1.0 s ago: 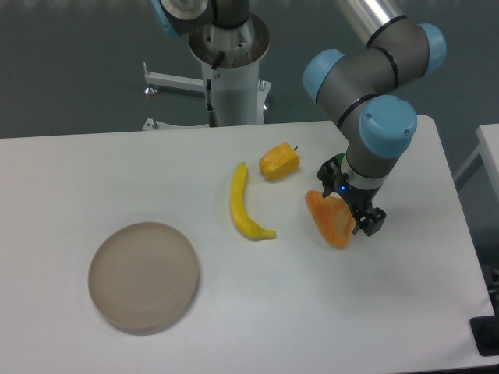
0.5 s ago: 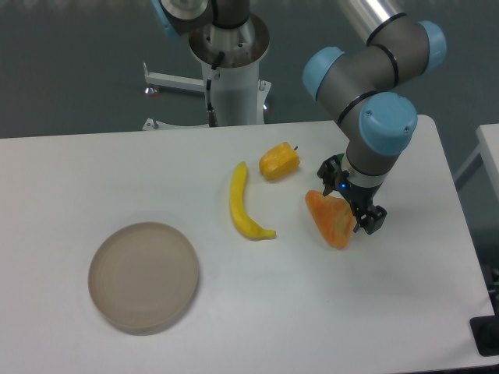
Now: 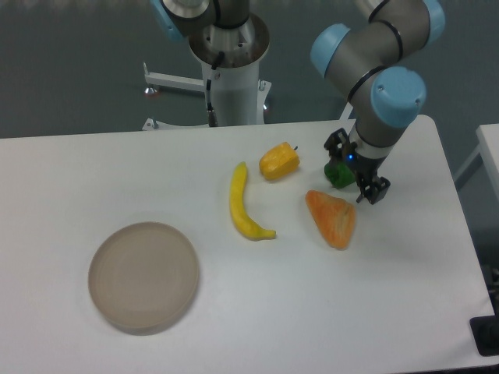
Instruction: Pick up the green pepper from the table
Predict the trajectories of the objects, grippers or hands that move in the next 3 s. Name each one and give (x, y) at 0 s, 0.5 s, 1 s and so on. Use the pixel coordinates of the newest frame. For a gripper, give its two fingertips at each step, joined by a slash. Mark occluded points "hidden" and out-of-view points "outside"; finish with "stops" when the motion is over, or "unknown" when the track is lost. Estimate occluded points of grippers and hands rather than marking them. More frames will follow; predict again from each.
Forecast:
green pepper: (339, 172) (340, 171) (341, 169) (342, 173) (343, 192) (343, 211) (343, 226)
robot gripper: (331, 164)/(359, 200) (335, 161)/(358, 192) (338, 158)/(357, 184) (340, 160)/(356, 182) (339, 179)/(356, 202) (337, 197)/(356, 222) (336, 212)/(356, 237)

